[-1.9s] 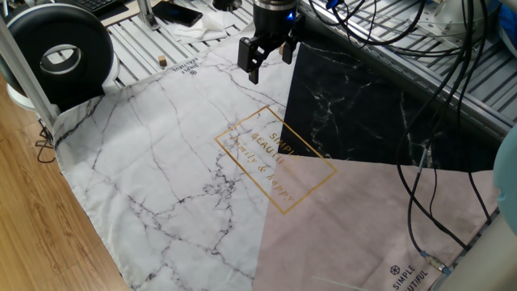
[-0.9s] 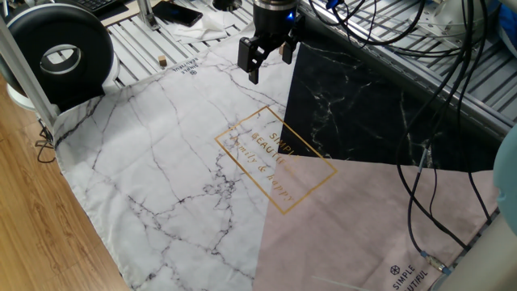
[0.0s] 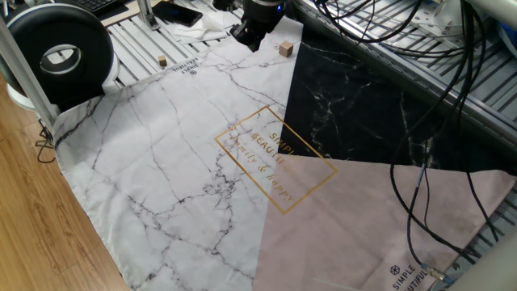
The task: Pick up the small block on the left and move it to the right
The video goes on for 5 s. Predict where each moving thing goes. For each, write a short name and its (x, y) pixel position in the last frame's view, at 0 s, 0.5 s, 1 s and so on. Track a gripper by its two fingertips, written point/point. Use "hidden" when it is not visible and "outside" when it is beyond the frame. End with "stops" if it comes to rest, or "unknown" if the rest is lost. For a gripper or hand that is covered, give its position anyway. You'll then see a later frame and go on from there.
gripper: (252, 50)/(252, 50) (254, 65)/(255, 64) (257, 74)/(257, 74) (252, 70)/(253, 70) (256, 71)/(257, 70) (246, 82)/(246, 81) (269, 65)/(269, 65) (271, 45)/(271, 45) (273, 45)/(273, 45) (268, 38)/(270, 36) (266, 36)/(278, 21)

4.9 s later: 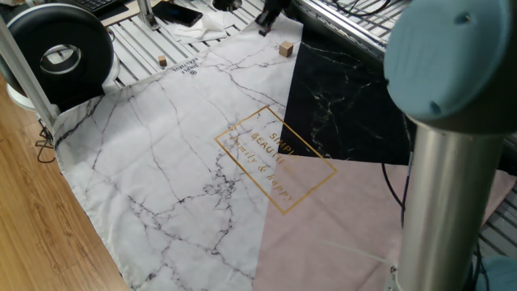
gripper: (258, 38)/(268, 27) (278, 32)/(293, 14) (276, 34)/(291, 17) (274, 37)/(288, 21) (284, 48)/(295, 34) (283, 49)/(295, 34) (272, 49)/(285, 37) (271, 48)/(285, 37) (273, 50)/(286, 40) (277, 51)/(289, 42) (279, 51)/(288, 44)

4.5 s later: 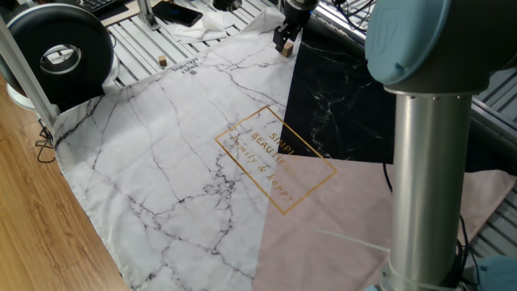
small wooden cube: (286, 49) (287, 44) (287, 39) (281, 36) (248, 39) (225, 48) (223, 56) (220, 61) (208, 68) (192, 77) (162, 94)
gripper: (277, 51)/(289, 42) (280, 51)/(288, 44) (282, 49)/(288, 45) (280, 34)/(285, 29) (247, 34)/(254, 29) (216, 49)/(224, 45) (209, 60)/(218, 56) (226, 54)/(232, 48) (223, 56)/(229, 49) (188, 80)/(196, 73) (152, 93)/(162, 88)

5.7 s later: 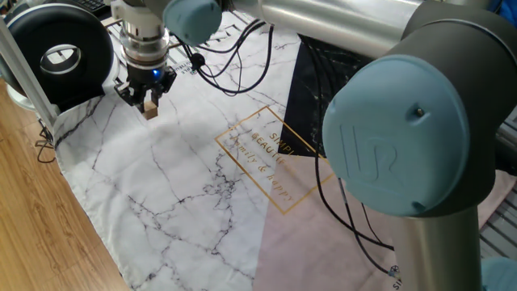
gripper: (143, 110)/(153, 106) (145, 111)/(155, 107) (144, 113)/(155, 109) (145, 114)/(158, 108) (140, 116)/(161, 106) (137, 119)/(166, 103) (137, 119)/(167, 103) (144, 106)/(162, 97) (164, 82)/(165, 82) (178, 61)/(178, 61) (179, 58)/(179, 58)

